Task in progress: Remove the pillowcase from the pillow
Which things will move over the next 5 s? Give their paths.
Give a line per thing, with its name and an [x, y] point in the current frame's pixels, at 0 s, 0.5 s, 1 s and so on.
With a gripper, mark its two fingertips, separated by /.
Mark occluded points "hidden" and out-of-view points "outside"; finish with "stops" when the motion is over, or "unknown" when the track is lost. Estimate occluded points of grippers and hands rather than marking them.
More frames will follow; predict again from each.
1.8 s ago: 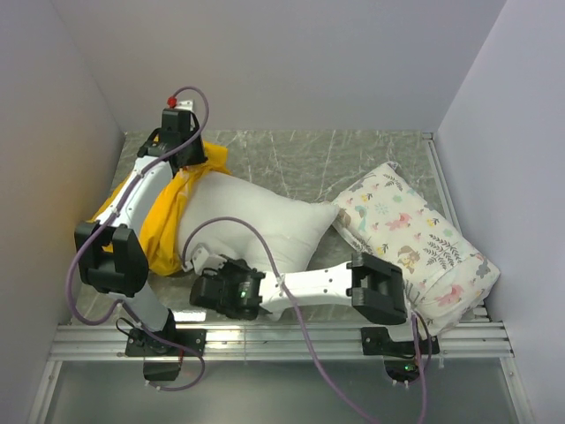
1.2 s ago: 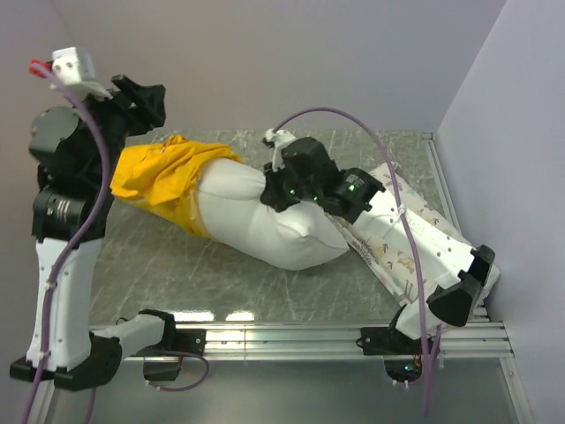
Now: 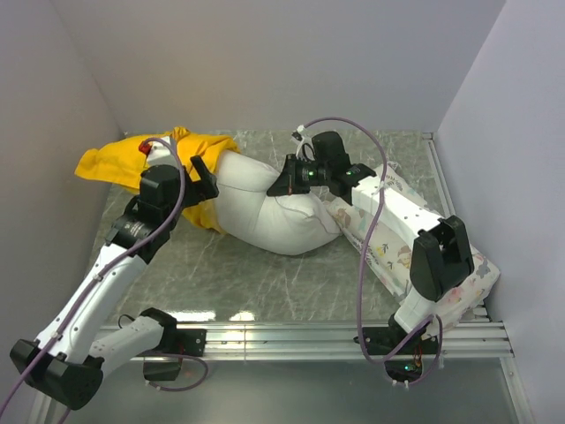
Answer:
white pillow: [252, 198] [252, 194] [252, 194] [252, 201] [265, 192] [268, 192] [269, 193] [260, 216] [266, 228] stops
yellow pillowcase: [166, 172] [168, 165] [169, 159] [165, 161] [178, 154] [182, 154] [185, 155] [187, 169] [201, 178] [200, 178] [202, 174]
robot's left gripper: [182, 185]/[213, 177] [175, 192]/[206, 182] [190, 187]/[208, 180] [140, 166]/[140, 166] [172, 148]/[172, 148] [188, 150]/[188, 150] [191, 151]/[191, 151] [186, 138]/[192, 137] [180, 155]/[209, 151] [188, 198]/[216, 195] [173, 190]/[173, 190]
robot's right gripper: [269, 193]/[269, 193] [271, 189]/[271, 189] [273, 189]/[273, 189] [290, 192]/[290, 192] [291, 173]/[303, 174] [277, 159]/[307, 149] [252, 210]/[269, 193] [245, 192]/[245, 192] [272, 205]/[272, 205] [268, 204]/[268, 204] [274, 201]/[274, 201]

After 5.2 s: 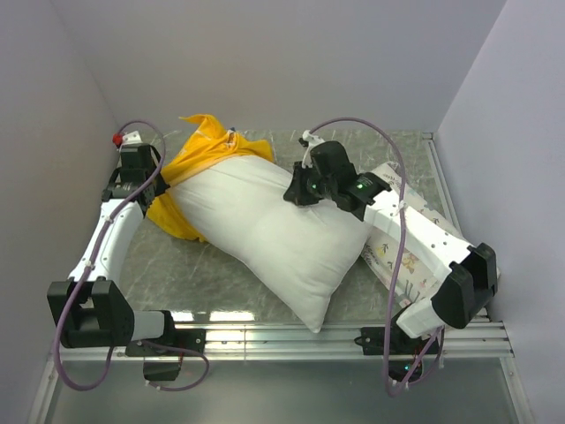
white pillow: [271, 229] [266, 232] [260, 235] [263, 233] [267, 224] [268, 231] [268, 226] [269, 224] [271, 224] [283, 223] [287, 209]
yellow pillowcase: [200, 174] [197, 175] [194, 176] [192, 180] [178, 198] [175, 200] [178, 195] [179, 190] [183, 192] [182, 200] [175, 197]
robot's left gripper: [156, 186]/[156, 186] [157, 182]/[157, 182] [157, 179]/[157, 179] [160, 178]/[160, 178] [161, 161]/[161, 161] [150, 141]/[175, 130] [148, 166]/[178, 156] [167, 179]/[172, 177] [131, 161]/[131, 161] [128, 167]/[128, 167] [121, 165]/[121, 165]
robot's right gripper: [287, 196]/[287, 196] [267, 210]/[286, 204] [209, 228]/[233, 204] [223, 225]/[224, 225] [247, 196]/[247, 196] [246, 202]/[246, 202] [241, 193]/[241, 193] [243, 188]/[243, 188] [264, 191]/[264, 191] [288, 188]/[288, 188] [295, 164]/[295, 164]

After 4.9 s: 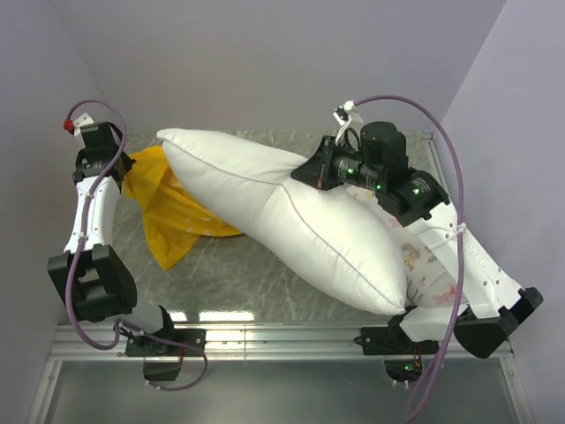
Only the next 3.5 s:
white pillow: [287, 216] [289, 191] [285, 186] [248, 208] [234, 214] [230, 217] stops
yellow pillowcase: [177, 201] [170, 186] [170, 189] [165, 199] [162, 205] [145, 202] stops
robot's left gripper: [122, 165]/[122, 165] [103, 151]/[103, 151] [112, 165]/[119, 159] [130, 181]/[152, 166] [149, 186]/[174, 177] [184, 199]/[211, 198] [182, 210]/[210, 210] unknown
robot's right gripper: [293, 173]/[293, 173] [298, 148]/[298, 148] [283, 141]/[283, 141] [226, 172]/[226, 172] [211, 161]/[233, 159] [279, 193]/[303, 189] [316, 221]/[342, 219] unknown

